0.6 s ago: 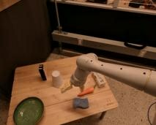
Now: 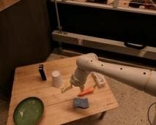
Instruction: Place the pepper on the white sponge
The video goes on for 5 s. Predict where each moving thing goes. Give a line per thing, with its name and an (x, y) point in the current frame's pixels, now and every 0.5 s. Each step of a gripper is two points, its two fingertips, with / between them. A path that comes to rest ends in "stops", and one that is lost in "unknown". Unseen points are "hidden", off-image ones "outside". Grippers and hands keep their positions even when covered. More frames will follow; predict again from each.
robot's right gripper: (79, 91)/(62, 92) (79, 91)/(62, 92) (79, 91)/(62, 92) (81, 90)/(64, 91) (96, 91)/(79, 85) (99, 89)/(82, 83) (92, 88)/(77, 81) (93, 90)/(79, 82) (92, 91)/(78, 85) (92, 91)/(78, 85) (92, 92)/(78, 86)

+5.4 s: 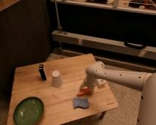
orange toy carrot: (85, 91) (84, 91) (84, 92) (83, 92) (81, 90) (79, 89) (81, 99) (83, 104) (81, 105) (81, 106) (80, 106)
robot's right gripper: (90, 92)/(79, 87) (90, 91)/(79, 87) (87, 91)/(81, 89) (85, 90)/(80, 88) (83, 85)/(77, 83) (81, 87)/(76, 86) (83, 97)/(80, 97) (83, 99)/(81, 98) (81, 100)/(78, 99) (83, 101)/(74, 100) (87, 101)/(71, 99)

